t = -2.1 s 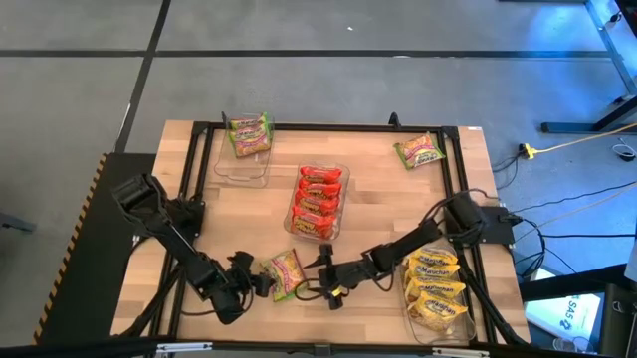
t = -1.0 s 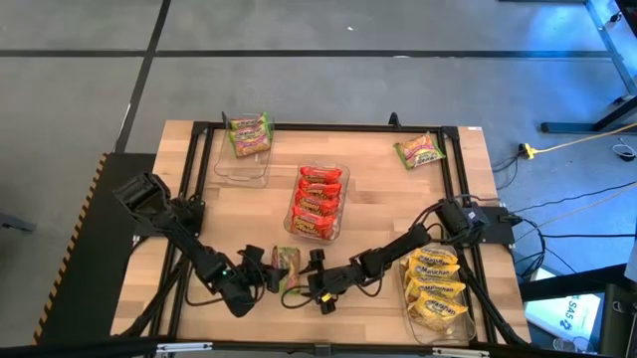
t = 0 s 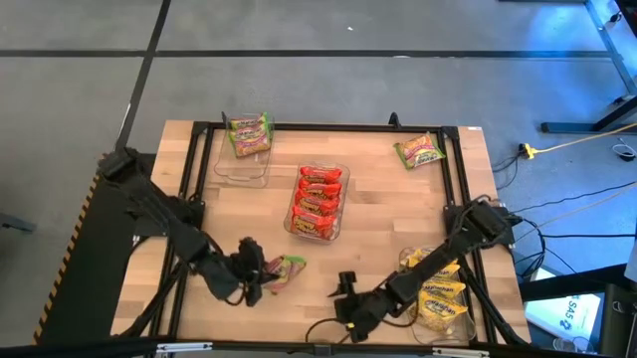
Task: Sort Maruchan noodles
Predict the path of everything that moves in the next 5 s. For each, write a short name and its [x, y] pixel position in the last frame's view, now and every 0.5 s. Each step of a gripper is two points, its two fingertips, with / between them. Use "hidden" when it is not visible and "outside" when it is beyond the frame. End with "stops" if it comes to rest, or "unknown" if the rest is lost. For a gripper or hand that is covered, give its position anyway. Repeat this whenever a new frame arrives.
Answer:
green and pink noodle packet: [283, 272] [266, 213] [248, 156] [248, 144] [248, 147] [249, 150] stops
robot's left gripper: [278, 270]/[280, 277] [261, 211]/[262, 217] [246, 152]/[249, 159] [243, 140]/[245, 146] [250, 150]/[251, 155] [245, 144]/[248, 153] [244, 136]/[247, 145] [246, 129]/[250, 138] [272, 161]/[275, 171] [286, 218]/[286, 228] [290, 227]/[290, 238]
robot's right gripper: [331, 316]/[327, 296] [343, 305]/[344, 286] [345, 285]/[343, 266] [339, 285]/[338, 267] [337, 287]/[337, 268] [337, 286]/[337, 267] [337, 286]/[337, 267] [337, 288]/[337, 269] [357, 234]/[361, 220] [388, 174]/[389, 172] [411, 154]/[411, 154]

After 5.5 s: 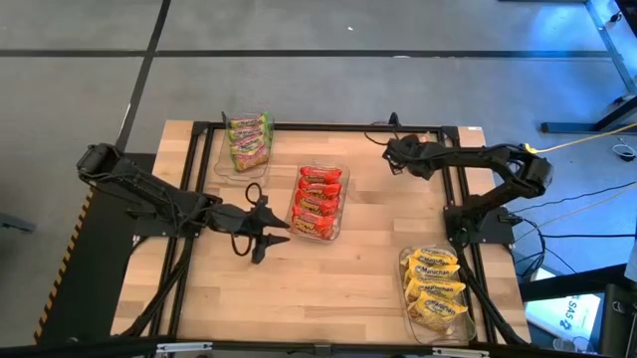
green and pink noodle packet: [419, 151] [402, 165] [384, 179] [368, 207] [362, 226] [349, 249] [333, 274] [331, 284] [331, 285] [324, 284] [324, 284]
robot's left gripper: [291, 228]/[291, 239] [291, 227]/[291, 238] [291, 227]/[291, 238] [291, 228]/[291, 239] [286, 245]/[285, 256] [281, 264]/[280, 275] [286, 279]/[285, 289] [296, 273]/[297, 283] [311, 295]/[312, 306] [300, 310]/[299, 322] [305, 296]/[305, 308]
robot's right gripper: [417, 155]/[418, 154] [410, 159]/[411, 158] [393, 177]/[394, 177] [377, 223]/[377, 223] [364, 250]/[364, 250] [347, 266]/[347, 265] [328, 298]/[328, 297] [337, 308]/[337, 308] [350, 288]/[350, 288] [341, 269]/[341, 268] [344, 268]/[347, 259]

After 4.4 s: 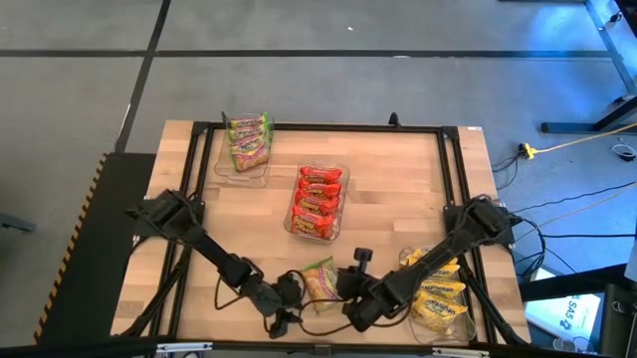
green and pink noodle packet: [323, 284] [324, 284] [324, 284] [323, 285] [322, 285] [321, 285] [320, 287] [318, 291] stops
robot's left gripper: [304, 312]/[303, 323] [304, 299]/[304, 311] [308, 287]/[309, 299] [308, 286]/[310, 297] [310, 286]/[312, 297] [304, 283]/[305, 295] [298, 282]/[298, 295] [307, 267]/[310, 284] [308, 275]/[310, 293] [309, 283]/[310, 295] [308, 285]/[309, 291]
robot's right gripper: [337, 272]/[337, 271] [350, 261]/[353, 254] [335, 281]/[340, 270] [325, 286]/[331, 274] [321, 280]/[326, 270] [324, 282]/[325, 277] [324, 282]/[325, 280] [322, 285]/[322, 284] [314, 289]/[314, 287] [313, 288]/[313, 286] [317, 293]/[316, 279]

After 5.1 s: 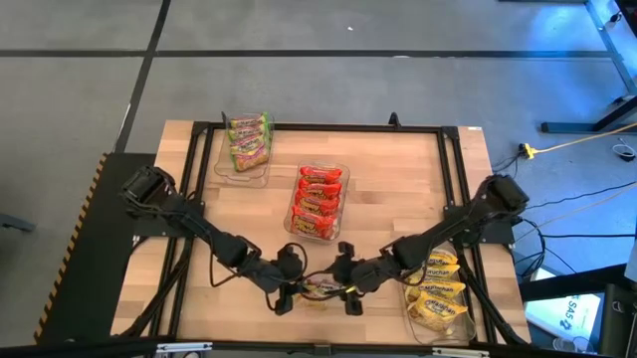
green and pink noodle packet: [317, 291] [321, 297] [327, 293] [331, 285] [330, 278] [329, 270] [330, 270] [330, 270] hidden hidden hidden
robot's left gripper: [309, 285]/[309, 291] [312, 287]/[312, 294] [319, 282]/[318, 289] [322, 282]/[321, 289] [314, 273]/[314, 284] [316, 260]/[316, 280] [336, 266]/[335, 284] [337, 258]/[337, 276] [332, 261]/[332, 276] [330, 265]/[329, 272] [282, 252]/[282, 259]
robot's right gripper: [322, 292]/[321, 276] [344, 304]/[344, 286] [338, 305]/[337, 287] [334, 296]/[334, 283] [335, 292]/[335, 284] [335, 278]/[336, 270] [336, 276]/[337, 269] [336, 275]/[337, 268] [336, 275]/[337, 268] [334, 279]/[336, 265] [346, 306]/[342, 284]

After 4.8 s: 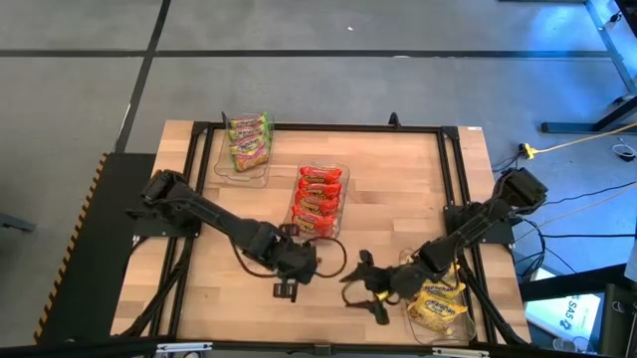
green and pink noodle packet: hidden [263, 234] [257, 210] [251, 187] [245, 163] stops
robot's left gripper: [301, 262]/[300, 269] [265, 233]/[266, 240] [237, 160]/[240, 166] [246, 151]/[249, 157] [245, 160]/[247, 165] [246, 160]/[249, 167] [248, 147]/[253, 155] [270, 176]/[270, 179] [270, 201]/[270, 202] [261, 202]/[261, 202] [256, 205]/[256, 205]
robot's right gripper: [343, 303]/[340, 282] [344, 304]/[341, 283] [340, 297]/[339, 276] [340, 295]/[339, 275] [340, 294]/[338, 274] [338, 293]/[337, 273] [337, 293]/[336, 273] [347, 270]/[348, 259] [366, 234]/[366, 232] [379, 209]/[379, 209] [396, 195]/[396, 195]

